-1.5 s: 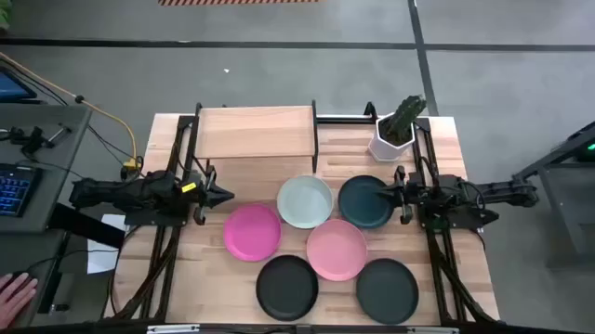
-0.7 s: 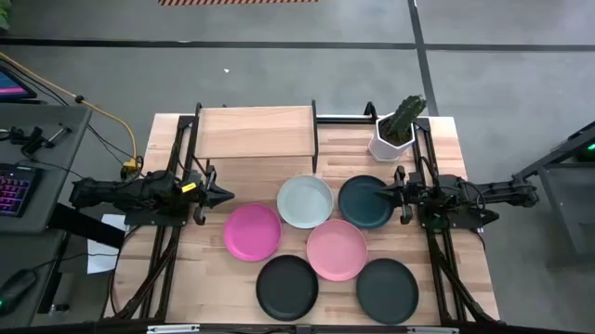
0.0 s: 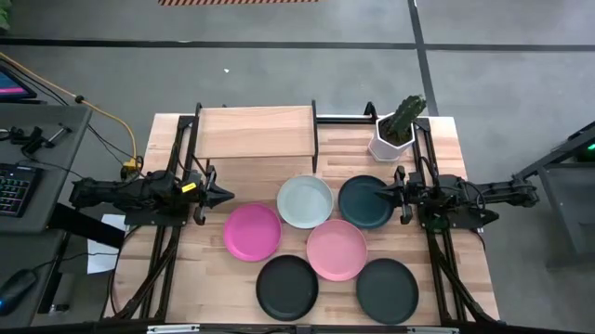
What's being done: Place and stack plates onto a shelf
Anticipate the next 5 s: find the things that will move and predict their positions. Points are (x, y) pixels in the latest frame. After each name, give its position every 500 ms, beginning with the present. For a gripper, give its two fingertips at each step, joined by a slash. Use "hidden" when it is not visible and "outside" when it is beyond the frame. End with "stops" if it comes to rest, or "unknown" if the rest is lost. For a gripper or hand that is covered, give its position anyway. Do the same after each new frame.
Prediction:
robot's right gripper: (373, 192)/(373, 192) (373, 192)/(373, 192) (373, 192)/(373, 192) (373, 192)/(373, 192) (396, 156)/(396, 156) (352, 187)/(353, 181) (343, 215)/(346, 205) (338, 229)/(336, 219) stops

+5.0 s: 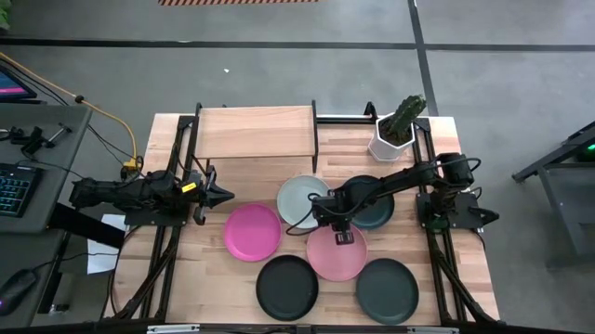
light pink plate: (337, 250) (336, 250) (336, 250) (311, 250) (269, 142) (278, 123) (281, 124) stops
robot's right gripper: (335, 226)/(334, 222) (335, 226)/(335, 226) (334, 222)/(334, 222) (311, 211)/(311, 211) (293, 116)/(293, 116) (304, 111)/(304, 111) (309, 111)/(309, 111) (310, 115)/(310, 115) (309, 113)/(311, 113) (308, 112)/(314, 110) (315, 143)/(318, 136)

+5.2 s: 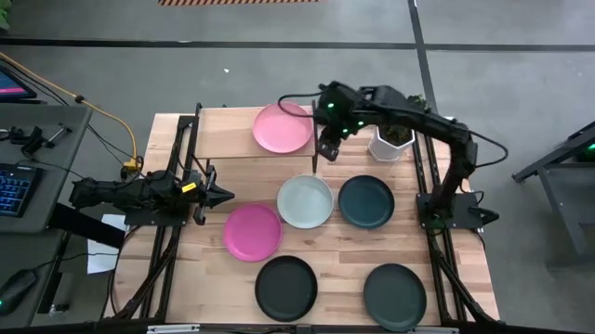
robot's left gripper: (234, 197)/(234, 197) (234, 197)/(234, 197) (234, 197)/(234, 197) (234, 196)/(234, 196) (234, 195)/(234, 195) (234, 195)/(234, 195) (235, 191)/(234, 193) (237, 189)/(236, 197) (219, 144)/(220, 154) (228, 136)/(232, 146) (263, 207)/(260, 219)
robot's right gripper: (322, 141)/(325, 134) (342, 145)/(345, 139) (351, 155)/(352, 149) (363, 177)/(362, 170) (354, 188)/(351, 180) stops

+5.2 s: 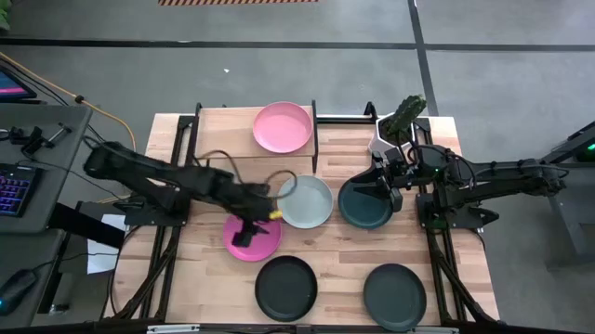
black plate: (286, 289) (286, 289) (286, 289) (286, 289) (286, 289) (285, 289) (289, 277) (290, 244) (268, 156) (232, 118) (222, 118)
robot's left gripper: (272, 221)/(269, 233) (287, 245)/(284, 255) (291, 254)/(288, 264) (292, 254)/(290, 262) (291, 255)/(289, 261) (291, 258)/(291, 259) (294, 250)/(294, 250) (289, 216)/(289, 216) (248, 138)/(248, 138) (198, 123)/(198, 123) (202, 139)/(202, 139)

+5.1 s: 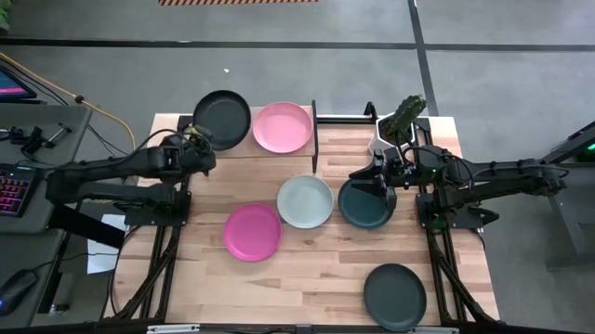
robot's left gripper: (203, 140)/(203, 140) (209, 146)/(209, 146) (207, 146)/(207, 146) (204, 146)/(206, 144) (201, 144)/(204, 139) (198, 143)/(202, 138) (201, 148)/(206, 143) (204, 152)/(210, 149) (234, 155)/(236, 156) (242, 160)/(242, 166) (233, 160)/(232, 166)
robot's right gripper: (351, 184)/(349, 177) (351, 184)/(349, 178) (351, 184)/(349, 178) (351, 184)/(349, 178) (351, 185)/(349, 178) (351, 185)/(349, 178) (351, 184)/(349, 178) (351, 184)/(349, 178) (351, 184)/(349, 177) (355, 169)/(353, 163) (344, 170)/(342, 163)

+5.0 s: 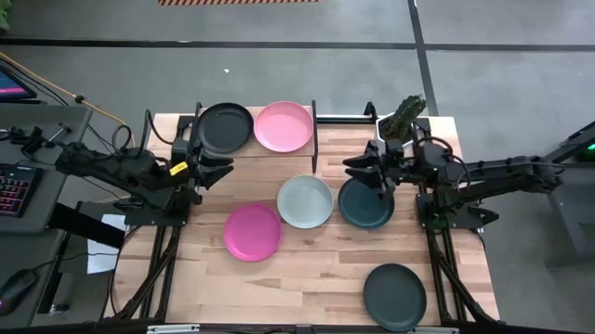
pale blue plate: (305, 201) (305, 201) (305, 201) (305, 201) (305, 201) (305, 201) (305, 202) (304, 204) (304, 206) (303, 207) (292, 127)
robot's right gripper: (345, 170)/(343, 163) (339, 179)/(338, 172) (359, 226)/(361, 221) (338, 216)/(342, 219) (325, 217)/(329, 220) (324, 214)/(330, 216) (326, 209)/(330, 211) (329, 209)/(329, 209) (335, 198)/(335, 198) (329, 197)/(329, 197) (324, 115)/(324, 115)

